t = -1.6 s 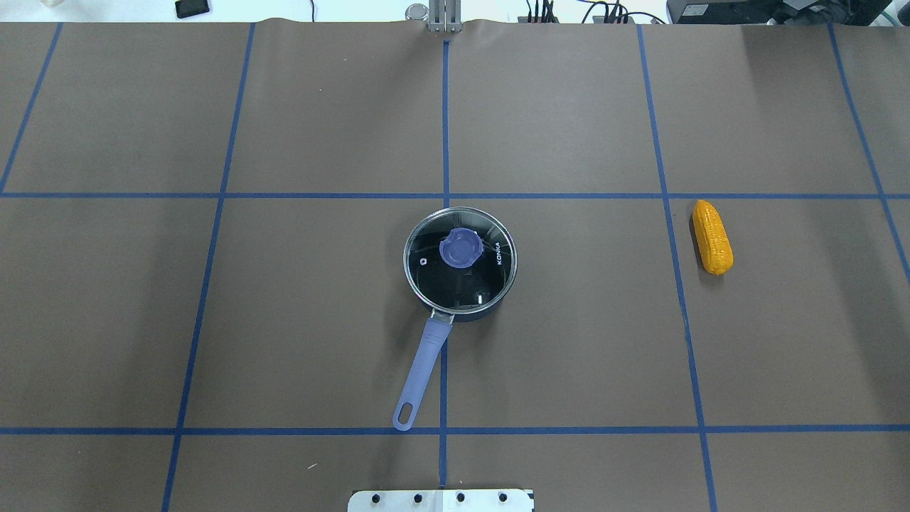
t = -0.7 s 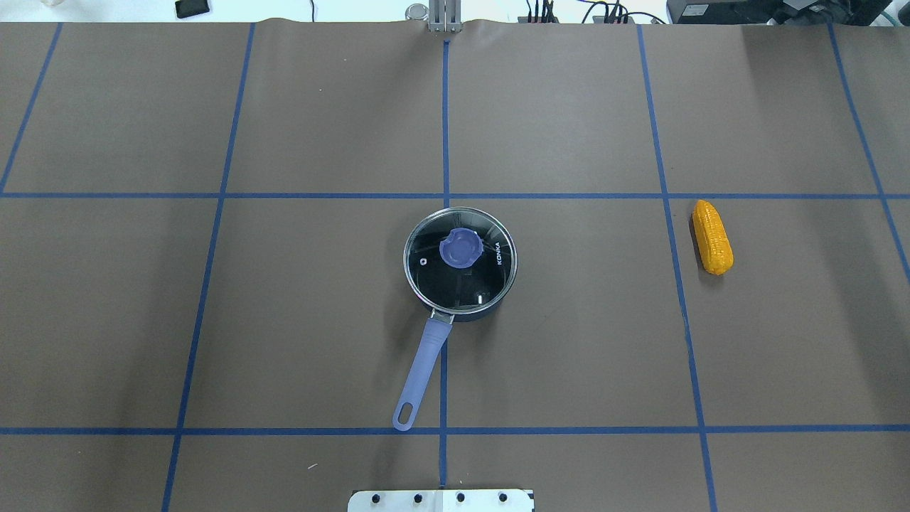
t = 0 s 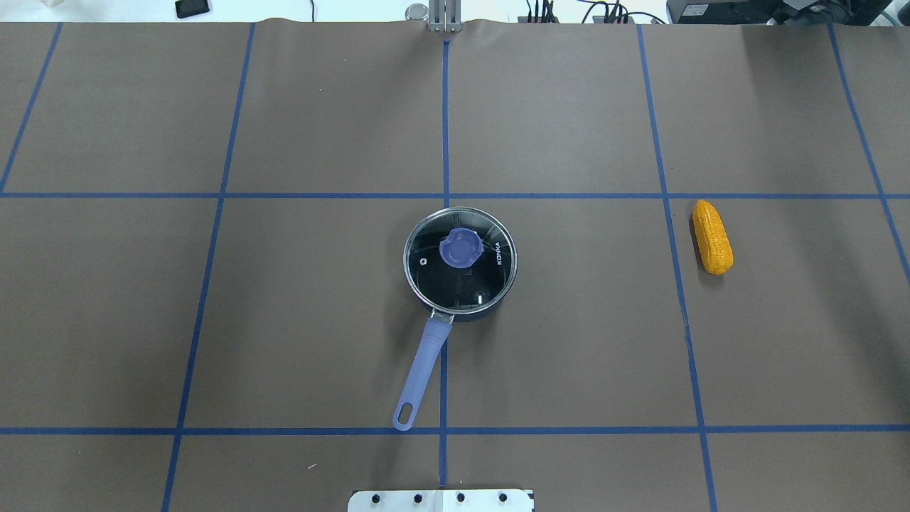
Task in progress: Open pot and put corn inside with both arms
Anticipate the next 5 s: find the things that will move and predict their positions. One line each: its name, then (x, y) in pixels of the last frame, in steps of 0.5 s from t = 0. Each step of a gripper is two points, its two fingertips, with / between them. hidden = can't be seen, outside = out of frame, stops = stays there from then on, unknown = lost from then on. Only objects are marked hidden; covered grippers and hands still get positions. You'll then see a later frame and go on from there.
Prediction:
robot's left gripper: outside outside outside/(16, 96) (208, 128)/(258, 132) (348, 177)/(406, 177) (443, 201)/(505, 197) (440, 216)/(499, 210) (442, 238)/(501, 234) (439, 248)/(497, 245) (439, 250)/(492, 247) (448, 251)/(489, 250)

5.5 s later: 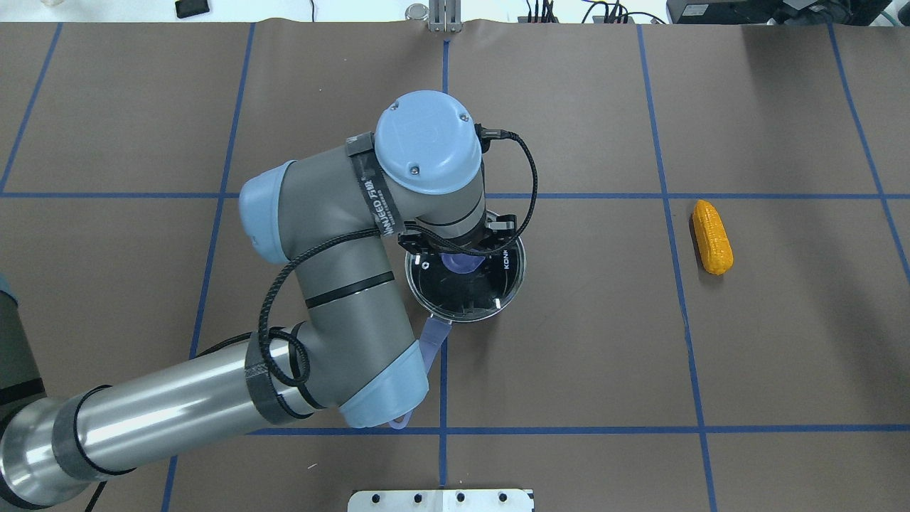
glass lid with blue knob: (465, 265) (381, 267) (268, 254) (179, 271) (143, 297) (107, 322) (101, 327) stops
robot's left gripper: (444, 253)/(487, 251) (362, 254)/(405, 261) (247, 229)/(285, 246) (140, 262)/(171, 282) (84, 303)/(111, 323) (75, 309)/(102, 330) (53, 289)/(93, 316) outside/(2, 242) outside outside outside
robot's right gripper: outside outside outside outside outside outside outside outside (888, 145)/outside (798, 194)/(854, 184) (711, 221)/(763, 214)

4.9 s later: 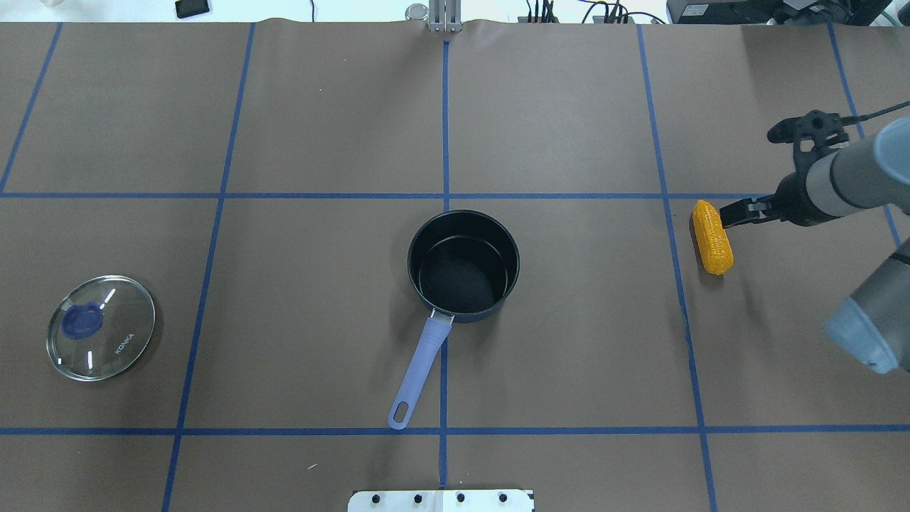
yellow corn cob: (712, 236) (712, 236) (712, 236) (712, 236) (680, 221) (587, 198) (502, 221) (476, 258) (468, 276) stops
robot's right gripper: (724, 221)/(777, 214) (687, 223)/(738, 215) (685, 231)/(731, 224) (686, 235)/(721, 230) (668, 221)/(688, 218) (570, 186)/(592, 185) (482, 210)/(505, 213) (463, 231)/(490, 236) (446, 224)/(503, 234) (521, 161)/(579, 165) (694, 113)/(751, 101)

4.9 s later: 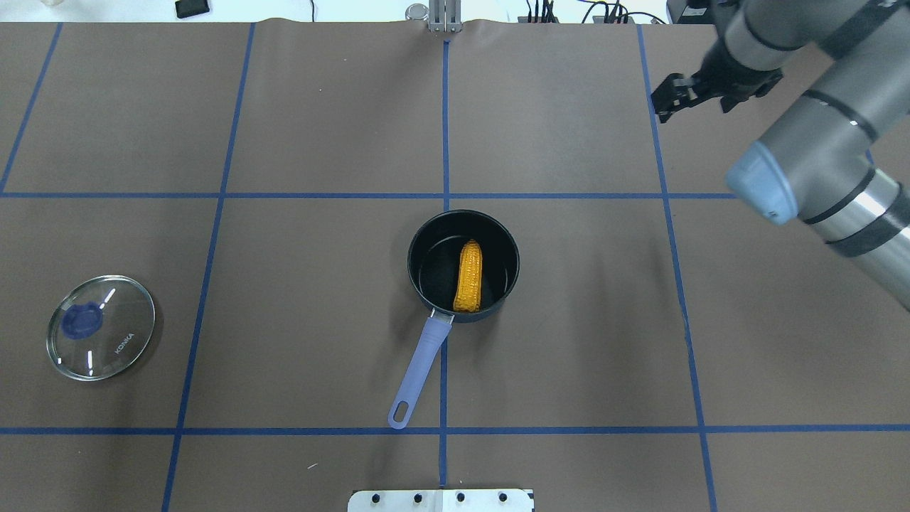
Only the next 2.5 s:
robot's right gripper: (660, 118)/(717, 108) (848, 134)/(902, 117) outside outside stops

